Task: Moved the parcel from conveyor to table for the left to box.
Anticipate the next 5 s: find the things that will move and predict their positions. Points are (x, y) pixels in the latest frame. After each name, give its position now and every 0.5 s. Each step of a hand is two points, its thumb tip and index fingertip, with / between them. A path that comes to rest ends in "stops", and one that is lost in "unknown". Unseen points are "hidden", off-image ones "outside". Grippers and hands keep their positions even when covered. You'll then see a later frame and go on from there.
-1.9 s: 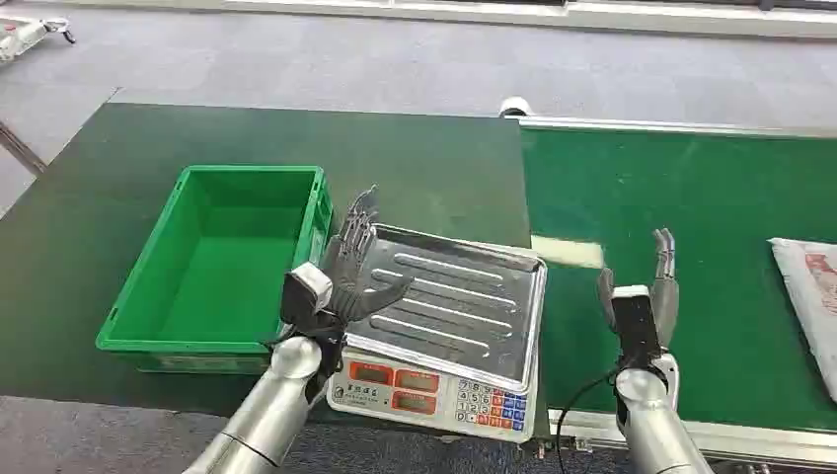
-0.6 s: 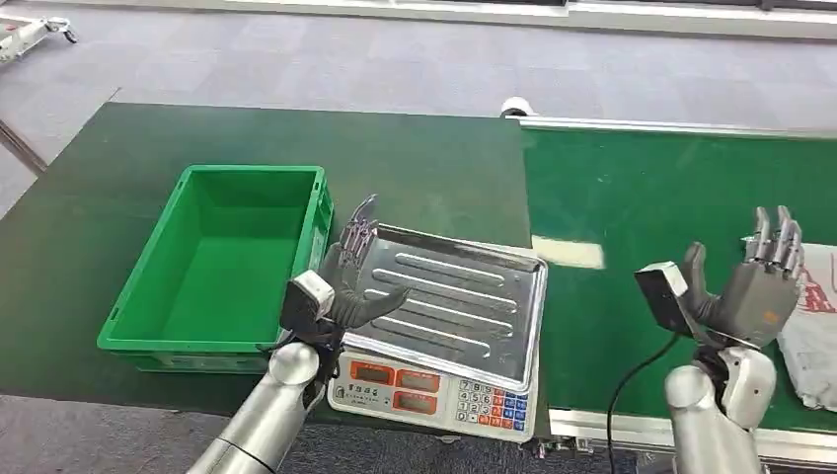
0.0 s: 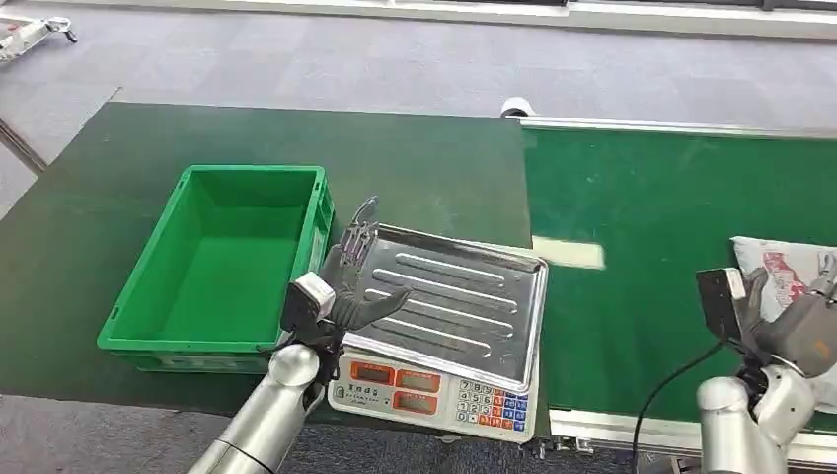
grey plastic parcel with red print: (804, 322) (795, 322) (787, 321) (778, 320) (770, 319) (762, 318) (754, 316) (736, 312) (716, 305) (697, 295) (664, 288)
left robot hand: (411, 289)/(378, 196) (409, 288)/(377, 194) (415, 288)/(383, 194) (422, 288)/(390, 195) (426, 288)/(395, 195) stops
right robot hand: (762, 268)/(829, 255) (773, 279)/(835, 276) (773, 295)/(828, 296) (773, 311)/(820, 316) (770, 325)/(810, 333) (755, 332)/(793, 342) (741, 340)/(776, 350) (726, 336)/(756, 344) (711, 317)/(733, 317) (698, 290)/(717, 281) (666, 271)/(687, 261)

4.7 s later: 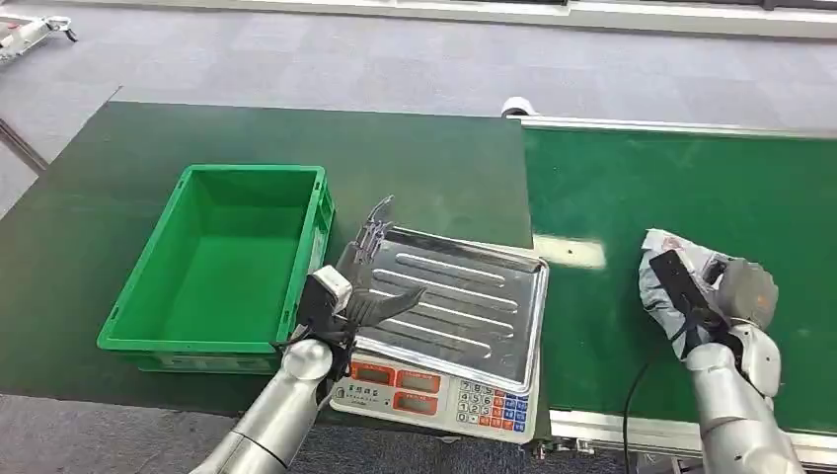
grey plastic parcel with red print: (689, 291) (647, 286) (604, 280) (561, 276) (512, 278) (479, 282) (478, 280) (481, 277) (483, 274) (479, 272) (475, 273)
left robot hand: (426, 287)/(394, 196) (430, 290)/(398, 199) (433, 293)/(402, 202) (437, 297)/(407, 205) (439, 305)/(411, 211) (436, 311)/(409, 214) (437, 309)/(410, 211) (445, 306)/(417, 209) (452, 303)/(424, 207) (453, 306)/(425, 212) (451, 309)/(423, 217)
right robot hand: (693, 279)/(713, 267) (647, 265)/(670, 258) (602, 252)/(627, 248) (537, 245)/(560, 243) (431, 271)/(433, 258) (395, 290)/(389, 271) (401, 283)/(401, 253) (423, 271)/(435, 218) (444, 259)/(469, 184) (455, 251)/(474, 173) (462, 247)/(470, 175)

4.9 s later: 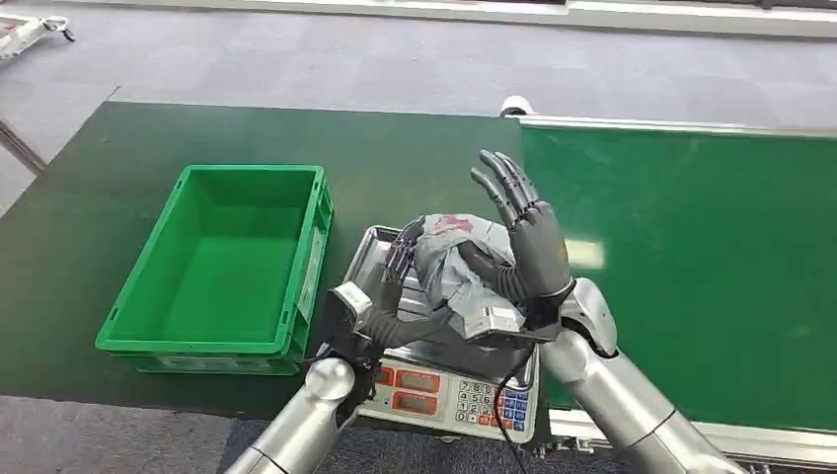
grey plastic parcel with red print: (473, 271) (480, 281) (486, 290) (494, 285) (502, 275) (493, 289) (527, 321) (512, 304) (485, 274) (432, 244) (392, 223)
left robot hand: (452, 309)/(425, 217) (446, 308)/(417, 215) (439, 307)/(410, 213) (440, 306)/(410, 214) (443, 306)/(413, 216) (441, 309)/(409, 219) (494, 320)/(474, 274) (488, 307)/(467, 273) (466, 288)/(443, 257) (423, 249)/(391, 227) (381, 224)/(347, 207)
right robot hand: (462, 245)/(472, 170) (465, 255)/(459, 195) (468, 265)/(446, 220) (481, 250)/(472, 189) (496, 228)/(507, 144) (485, 258)/(469, 191) (474, 238)/(465, 168) (499, 225)/(514, 153) (533, 214)/(577, 140) (601, 215)/(675, 168) (626, 244)/(700, 208)

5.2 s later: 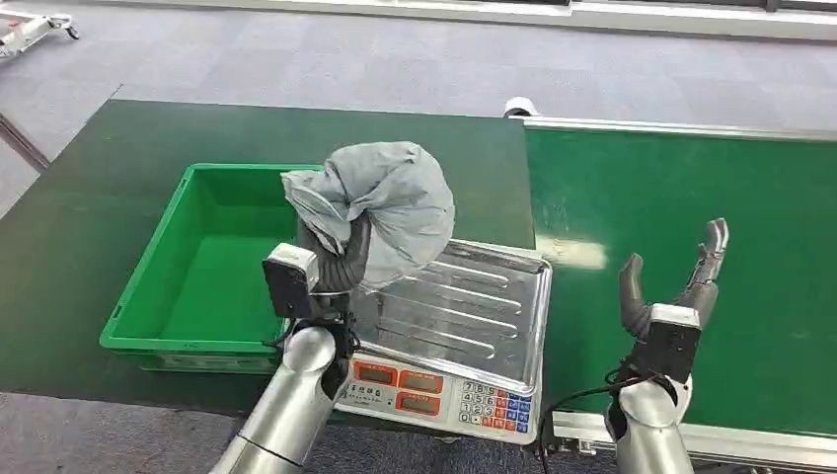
grey plastic parcel with red print: (375, 215) (346, 222) (316, 230) (286, 237) (273, 235) (260, 233) (235, 239) (211, 244) stops
grey plastic parcel with red print: hidden hidden hidden hidden hidden (832, 287) (830, 298) (828, 308) (824, 314) (821, 320) (819, 323)
left robot hand: (365, 213)/(330, 199) (340, 220)/(310, 204) (315, 226)/(291, 209) (290, 232)/(272, 215) (271, 232)/(250, 212) (252, 232)/(228, 210) (182, 224)/(120, 205) (107, 217)/(3, 202) (218, 235)/(139, 188) (330, 253)/(275, 173) (396, 263)/(357, 165)
right robot hand: (636, 255)/(710, 224) (638, 270)/(708, 238) (641, 284)/(706, 252) (643, 299)/(704, 266) (642, 298)/(701, 265) (640, 297)/(698, 264) (639, 296)/(698, 264) (640, 295)/(700, 263) (630, 289)/(689, 255) (620, 283)/(678, 246) (615, 279)/(671, 241)

